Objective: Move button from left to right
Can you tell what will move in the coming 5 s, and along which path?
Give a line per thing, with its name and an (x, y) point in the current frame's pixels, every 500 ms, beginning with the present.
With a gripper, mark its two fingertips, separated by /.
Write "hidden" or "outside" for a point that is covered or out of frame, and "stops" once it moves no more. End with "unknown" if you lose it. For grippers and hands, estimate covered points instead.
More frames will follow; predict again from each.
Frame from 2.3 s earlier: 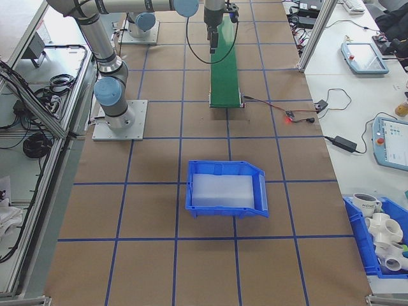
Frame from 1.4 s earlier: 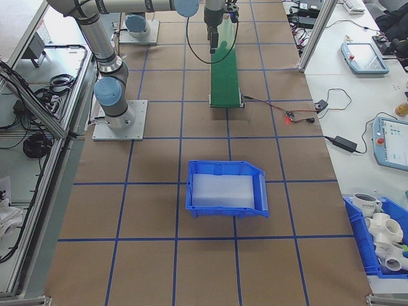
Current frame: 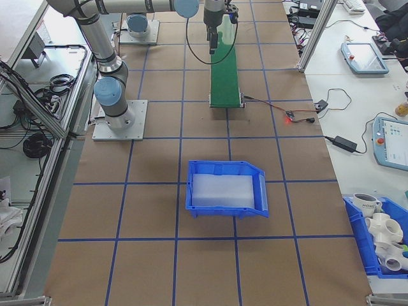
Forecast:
black robot gripper: (212, 54)/(212, 50) (212, 54)/(212, 50) (212, 54)/(212, 50) (212, 55)/(212, 51) (212, 55)/(212, 51) (214, 59)/(214, 56) (220, 73)/(220, 68) (226, 86)/(226, 81) stops

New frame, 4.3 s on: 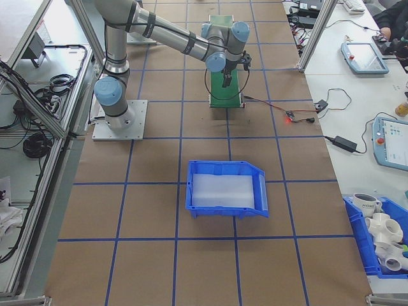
green push button: hidden hidden hidden hidden hidden hidden hidden hidden (234, 89) (234, 113) (234, 142)
black robot gripper: (224, 87)/(224, 83) (225, 85)/(225, 81) (226, 84)/(226, 79) (226, 83)/(226, 79) (227, 82)/(226, 78) (226, 84)/(226, 80) (226, 87)/(225, 84) (231, 89)/(230, 86) (236, 91)/(235, 88) (237, 117)/(234, 113) (238, 147)/(233, 142)

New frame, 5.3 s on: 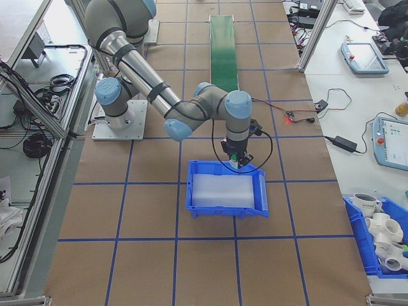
green push button: (234, 161) (231, 170) (229, 179) (226, 187) stops
black robot gripper: (238, 166)/(232, 161) (236, 173)/(228, 169) (234, 180)/(224, 177) (232, 185)/(221, 183) (227, 147)/(220, 144) (222, 110)/(220, 106) (219, 78)/(218, 74) (217, 61)/(217, 57) (215, 52)/(215, 49) stops

